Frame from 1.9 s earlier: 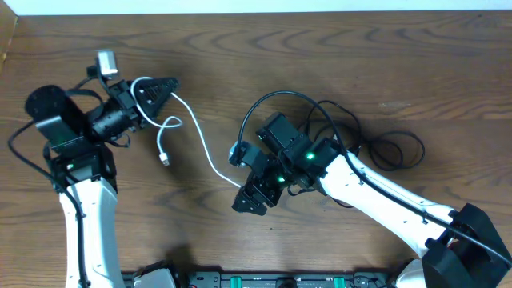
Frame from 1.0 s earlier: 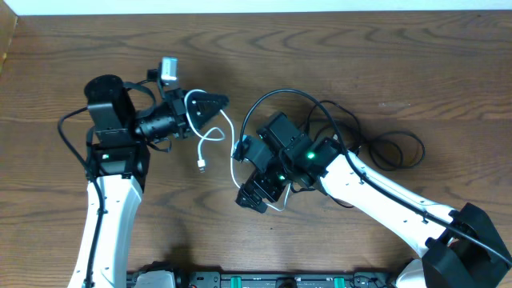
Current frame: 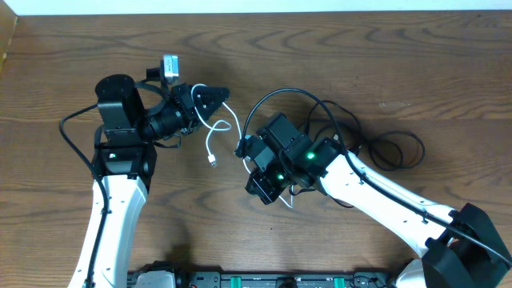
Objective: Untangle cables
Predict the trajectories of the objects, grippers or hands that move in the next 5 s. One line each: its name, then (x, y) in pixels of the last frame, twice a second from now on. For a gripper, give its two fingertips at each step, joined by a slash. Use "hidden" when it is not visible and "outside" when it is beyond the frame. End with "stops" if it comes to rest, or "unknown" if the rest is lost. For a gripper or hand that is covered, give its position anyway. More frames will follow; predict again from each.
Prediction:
white cable: (226, 141) (232, 154) (244, 156) (233, 138) (238, 137) (239, 150) stops
left gripper: (230, 91)/(228, 97) (217, 110)/(214, 116) (211, 138)/(186, 178) (209, 142)/(181, 185) (207, 145)/(178, 190) (209, 142)/(175, 192) stops
right gripper: (247, 190)/(266, 202) (243, 184)/(263, 198) (238, 133)/(242, 139) (224, 109)/(227, 115) (223, 108)/(226, 114) (232, 126)/(240, 142) (234, 133)/(246, 152) (236, 134)/(249, 155) (238, 130)/(252, 153) (241, 129)/(253, 153) (239, 146)/(251, 164)

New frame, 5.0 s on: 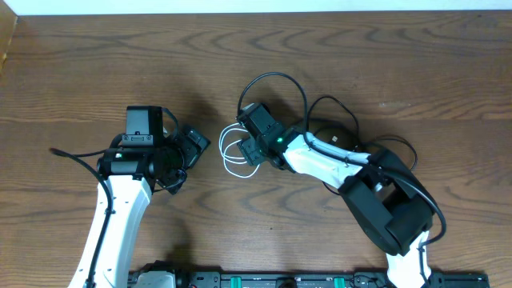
white cable: (239, 150) (235, 154) (244, 129) (256, 96) (372, 87) (488, 78) (510, 134) (505, 141) (505, 141) hidden hidden
right gripper: (239, 146)/(251, 164) (235, 144)/(245, 159) (250, 115)/(258, 129) (270, 79)/(275, 93) (380, 80)/(384, 90) (490, 80)/(492, 88) outside outside outside (466, 141)/(499, 174) (392, 143)/(420, 164)

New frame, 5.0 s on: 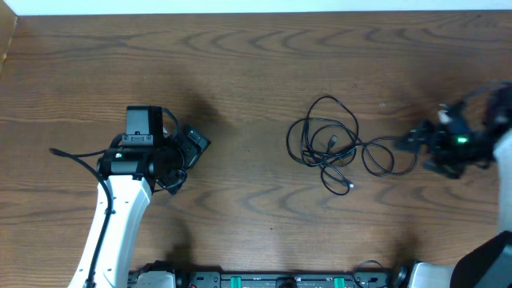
long black cable: (344, 146) (344, 146) (338, 146) (330, 146) (321, 145) (314, 143) (303, 145) (288, 151) (259, 142) (225, 143) (236, 144)
short black cable: (331, 146) (331, 146) (327, 146) (321, 146) (314, 146) (307, 146) (300, 149) (292, 155) (268, 149) (237, 153) (250, 157)
left gripper: (210, 142)/(174, 193) (210, 142)/(174, 193) (209, 142)/(174, 193) (209, 142)/(174, 193) (218, 135)/(185, 183) (247, 114)/(218, 152) (261, 106)/(240, 132) (261, 108)/(251, 121) (239, 92)/(236, 98) (241, 89)/(239, 95) (241, 86)/(239, 92)
right gripper: (397, 144)/(426, 166) (324, 126)/(333, 141) (297, 118)/(302, 129) (288, 113)/(292, 122) (280, 110)/(283, 116) (273, 107)/(276, 113) (279, 113)/(282, 120) (298, 128)/(301, 136) (310, 131)/(313, 159) (274, 140)/(285, 157) (278, 155)/(290, 171)

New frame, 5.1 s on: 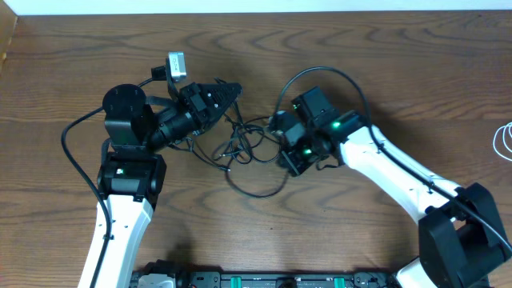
long black cable: (238, 144) (237, 135) (246, 136) (256, 144) (256, 146) (256, 146) (256, 146) (256, 146) (257, 143) (258, 129) (254, 128)
short black cable: (253, 158) (325, 138) (358, 124) (348, 129) (344, 136) (344, 136) (343, 136) (335, 135) (326, 128) (296, 113) (290, 111)
left gripper: (241, 86)/(239, 91) (177, 98)/(176, 104) (166, 108)/(164, 115) (215, 116)/(210, 125) (234, 129)/(222, 147) (229, 144)/(208, 173) (227, 142)/(211, 172) (228, 142)/(213, 170) (228, 143)/(213, 171) (227, 144)/(211, 172) (228, 145)/(206, 179)
right gripper: (279, 158)/(291, 174) (376, 133)/(376, 152) (416, 121)/(413, 137) (393, 120)/(396, 130) (352, 119)/(358, 130) (296, 119)/(304, 134) (264, 114)/(271, 125) (256, 116)/(263, 127) (259, 106)/(263, 115) (261, 74)/(264, 81) (273, 104)/(283, 118)

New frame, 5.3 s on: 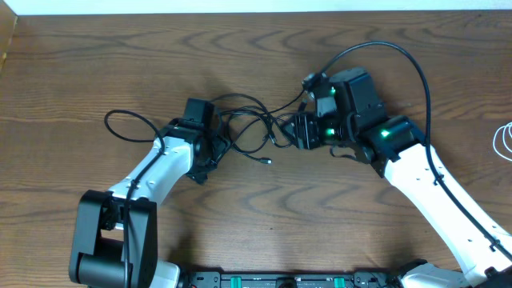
short black cable: (286, 110) (286, 107) (286, 107) (287, 106) (280, 105) (266, 104) (290, 123) (314, 142) (338, 162) stops
left gripper: (228, 146)/(202, 183) (209, 104)/(196, 150) (219, 106)/(210, 148) (227, 97)/(219, 128) (234, 89)/(228, 108) (241, 86)/(238, 94) (265, 94)/(262, 102) (289, 101)/(285, 109) (314, 108)/(309, 117) (274, 103)/(268, 115) (250, 105)/(243, 117)
right gripper: (281, 126)/(296, 146) (306, 124)/(309, 154) (307, 125)/(309, 156) (307, 128)/(310, 159) (307, 130)/(310, 161) (307, 130)/(310, 161) (325, 132)/(326, 163) (342, 134)/(343, 166) (360, 136)/(360, 168) (310, 153)/(324, 171) (281, 158)/(300, 171)

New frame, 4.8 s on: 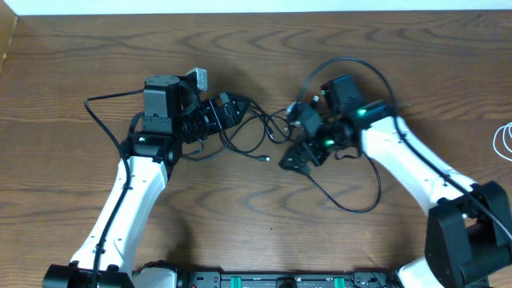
short black cable: (340, 162) (338, 163) (344, 147) (354, 146) (356, 148) (361, 147) (386, 116) (436, 36) (432, 37) (428, 39) (424, 40)
left gripper: (250, 101)/(244, 114) (249, 110)/(242, 122) (247, 113)/(241, 124) stops
right gripper: (281, 163)/(302, 173) (282, 150)/(297, 169) (305, 143)/(320, 162) (313, 147)/(329, 164) (311, 158)/(328, 173) (317, 148)/(332, 164) (344, 108)/(355, 125) (394, 56)/(402, 78) (392, 63)/(400, 85) (390, 70)/(399, 91) (388, 78)/(398, 97)

